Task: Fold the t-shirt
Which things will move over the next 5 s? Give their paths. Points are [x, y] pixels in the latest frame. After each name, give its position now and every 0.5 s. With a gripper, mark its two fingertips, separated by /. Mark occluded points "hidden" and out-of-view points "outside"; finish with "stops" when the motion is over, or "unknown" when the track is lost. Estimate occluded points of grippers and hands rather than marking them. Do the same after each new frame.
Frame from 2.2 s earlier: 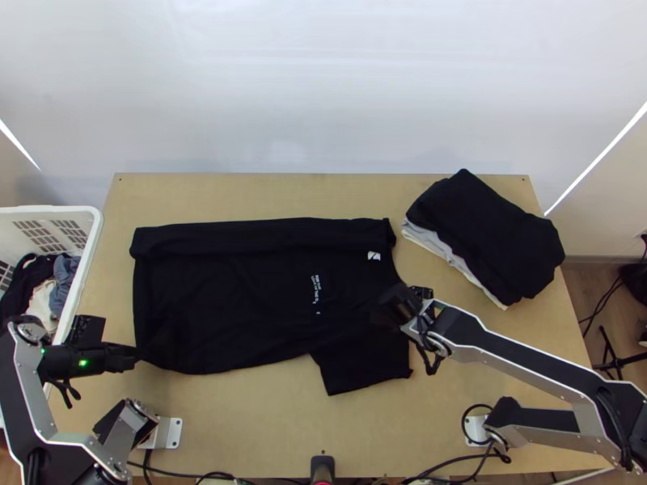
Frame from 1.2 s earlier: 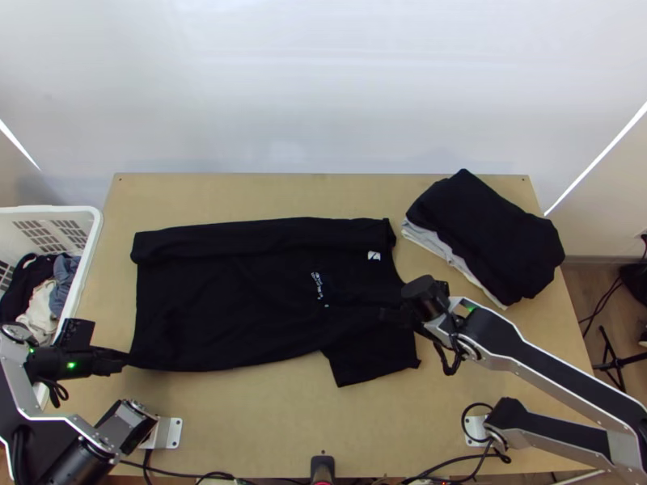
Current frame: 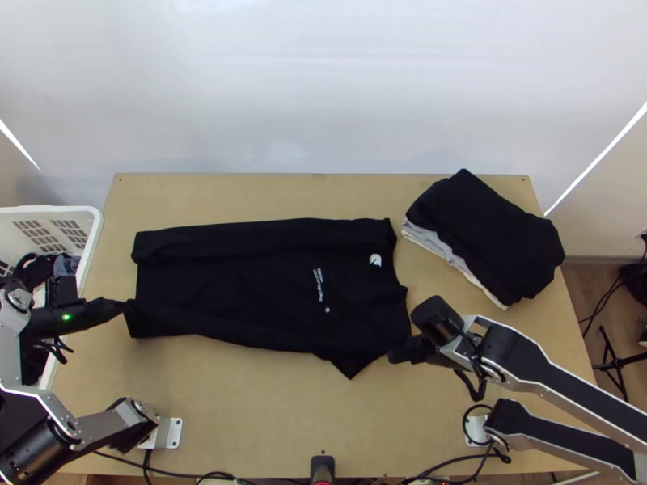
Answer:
black t-shirt: [277, 289] [279, 292] [275, 283] [272, 272] [269, 263] stops
robot's left gripper: [130, 306]/[130, 306] [136, 296]/[136, 296] [137, 269]/[137, 269] [136, 255]/[136, 255] [137, 233]/[137, 233] [145, 227]/[145, 227] [126, 227]/[144, 211] [115, 244]/[131, 230] [135, 267]/[146, 257] [144, 267]/[154, 257] [166, 260]/[169, 257]
robot's right gripper: [405, 345]/[405, 345] [395, 359]/[395, 359] [387, 304]/[387, 304] [391, 254]/[391, 254] [386, 233]/[386, 233] [385, 224]/[385, 224] [376, 204]/[407, 214] [376, 193]/[413, 203] [367, 202]/[405, 210] [365, 203]/[404, 211] [370, 197]/[409, 206]

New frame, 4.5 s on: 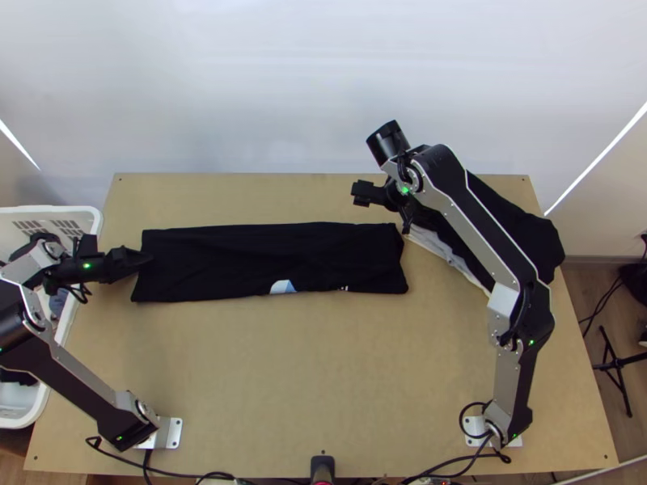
black t-shirt: [270, 261] [270, 260] [243, 258] [242, 256] [262, 254] [278, 254] [287, 256] stops
robot's left gripper: [144, 267]/[154, 257] [166, 260]/[169, 257] [125, 255]/[126, 254] [165, 226]/[165, 226] [226, 215]/[227, 214] [273, 218]/[274, 218] [299, 231]/[315, 228] [311, 206]/[333, 200] [242, 190]/[268, 185] [158, 168]/[193, 163] [131, 172]/[169, 166]
robot's right gripper: [365, 203]/[404, 211] [370, 197]/[409, 206] [383, 200]/[423, 211] [393, 204]/[432, 217] [417, 205]/[455, 221] [442, 213]/[480, 232] [461, 217]/[498, 238] [441, 229]/[477, 249] [360, 250]/[388, 270] [350, 251]/[375, 263] [340, 246]/[363, 256]

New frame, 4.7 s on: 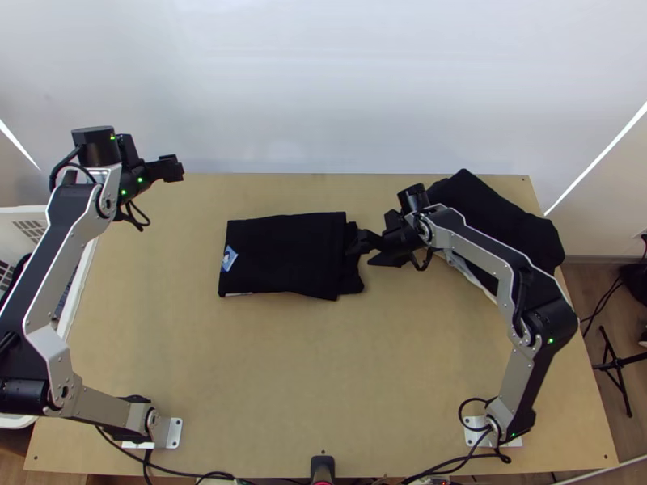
black t-shirt: [290, 256] [290, 256] [290, 256] [290, 257] [290, 257] [282, 257] [334, 214] [401, 159] [454, 148] [493, 148] [489, 150]
robot's left gripper: [142, 168]/[178, 162] [128, 173]/[166, 167] [119, 173]/[158, 166] [113, 174]/[152, 167] [115, 175]/[153, 168] [111, 176]/[149, 169] [102, 179]/[140, 171] [106, 178]/[143, 170] [115, 177]/[151, 169] stops
robot's right gripper: [344, 253]/[368, 263] [335, 242]/[358, 252] [328, 244]/[354, 252] [336, 247]/[363, 256] [332, 257]/[359, 265] [313, 263]/[320, 265] [320, 201]/[323, 203] [403, 126]/[405, 129] [483, 117]/[484, 120] [513, 125]/[514, 128] [515, 132]/[516, 135]

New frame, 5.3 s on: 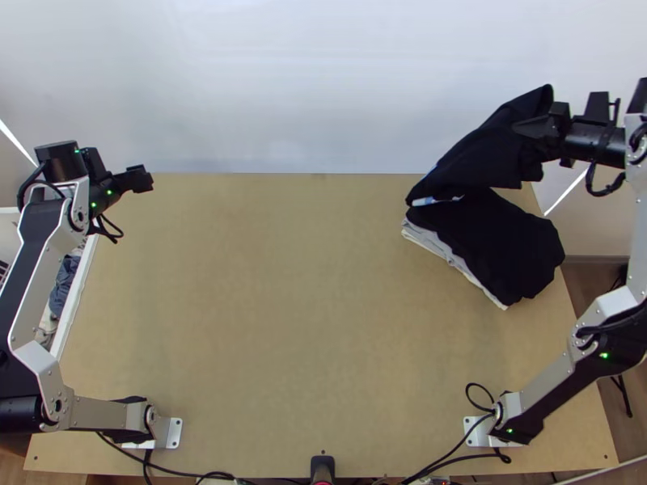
black t-shirt: [486, 152] [480, 181] [483, 207] [486, 212] stops
robot's left gripper: [110, 181]/[147, 172] [104, 183]/[141, 174] [105, 183]/[141, 174] [110, 185]/[144, 176] [114, 184]/[148, 175] [103, 174]/[139, 164] [101, 178]/[137, 168] [82, 152]/[119, 139] [59, 164]/[110, 156] [94, 253]/[145, 256] [128, 283]/[169, 285]
robot's right gripper: [504, 126]/[505, 129] [501, 166]/[503, 168] [519, 216]/[520, 218] [558, 236]/[585, 257] [531, 176]/[581, 177] [516, 194]/[556, 202] [516, 209]/[553, 219] [583, 126]/[636, 139] [615, 176]/outside [503, 275]/[560, 268] [456, 291]/[498, 282]

